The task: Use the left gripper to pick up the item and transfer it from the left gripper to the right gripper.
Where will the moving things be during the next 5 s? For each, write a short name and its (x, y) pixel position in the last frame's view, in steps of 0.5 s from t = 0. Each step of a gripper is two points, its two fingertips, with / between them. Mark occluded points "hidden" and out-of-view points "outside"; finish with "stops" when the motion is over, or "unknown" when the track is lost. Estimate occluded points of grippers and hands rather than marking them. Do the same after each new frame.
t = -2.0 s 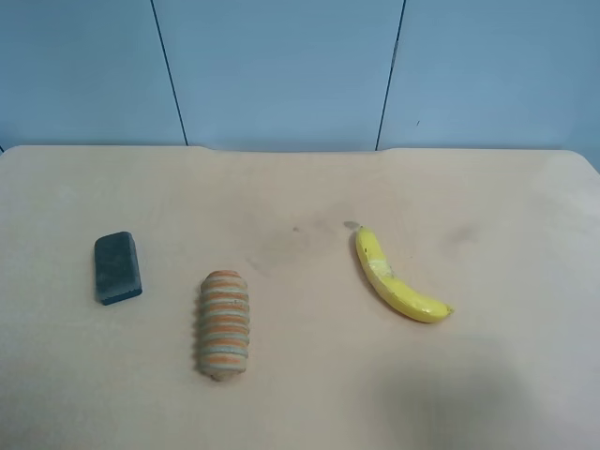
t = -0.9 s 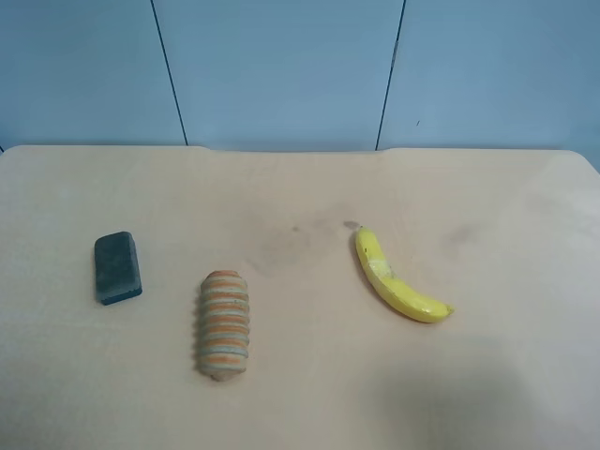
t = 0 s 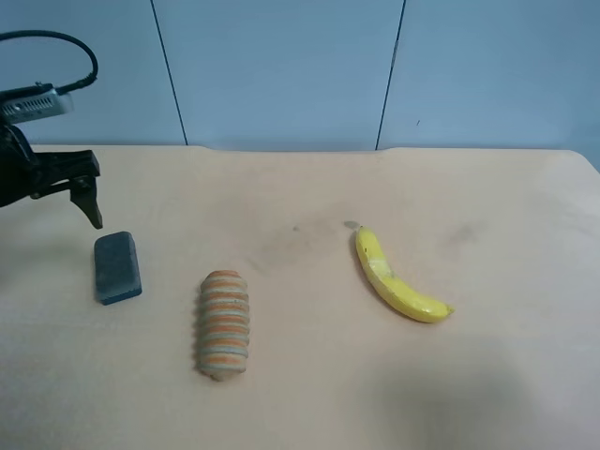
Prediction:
dark blue board eraser: (118, 268) (118, 268) (118, 268) (118, 268) (116, 267) (89, 222) (127, 230) (190, 249) (210, 259) (218, 252) (226, 244)
left gripper: (99, 228)/(0, 249) (144, 252)/(59, 281) (157, 271)/(78, 299) (152, 277)/(90, 299) (142, 278)/(94, 294) (114, 239)/(57, 245) (135, 263)/(97, 240) (180, 286)/(161, 251) (199, 295)/(181, 259) (209, 287)/(190, 251) (219, 280)/(199, 244)

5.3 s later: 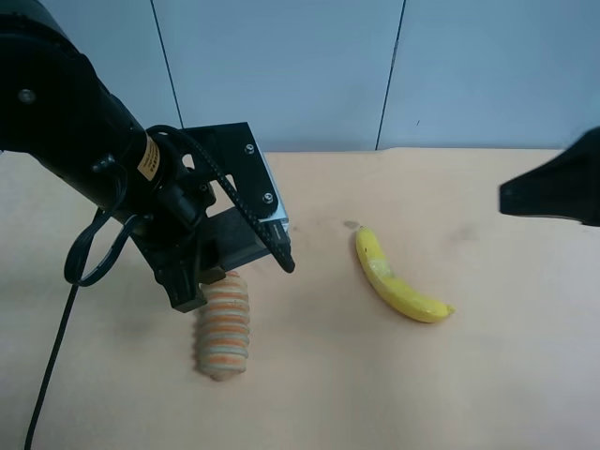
dark blue board eraser: (231, 240) (243, 210) (248, 212) (252, 215) (253, 217) (253, 217) (253, 217) (253, 217) (253, 217) (254, 217) (270, 203)
left gripper: (224, 276)/(203, 240) (233, 250)/(213, 209) (237, 255)/(217, 211) (240, 256)/(220, 213) (247, 257)/(217, 204) (230, 256)/(187, 176) (106, 205)/(37, 109) outside outside outside outside
right gripper: (501, 199)/(581, 216) (358, 177)/(395, 212) (300, 162)/(337, 199) (271, 172)/(302, 206) (267, 191)/(285, 210) (268, 197)/(280, 207) (268, 197)/(280, 207) (268, 197)/(280, 207) (268, 197)/(280, 207) (269, 196)/(281, 207) (280, 182)/(293, 192)

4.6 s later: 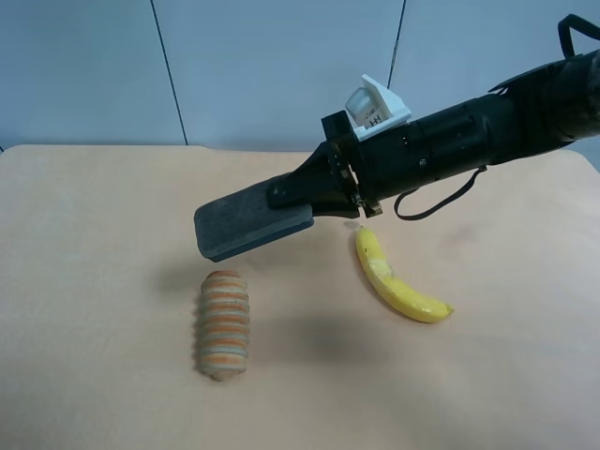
dark blue board eraser: (254, 217) (272, 201) (327, 161) (354, 157) (382, 153) (387, 149) (400, 202) stops
right gripper: (269, 196)/(281, 207) (282, 180)/(295, 190) (334, 143)/(345, 153) (359, 142)/(369, 151) (384, 141)/(394, 150) (385, 134)/(399, 147) (367, 128)/(419, 152) (444, 139)/(483, 158) (521, 149)/(547, 165) (583, 157)/(598, 170) outside

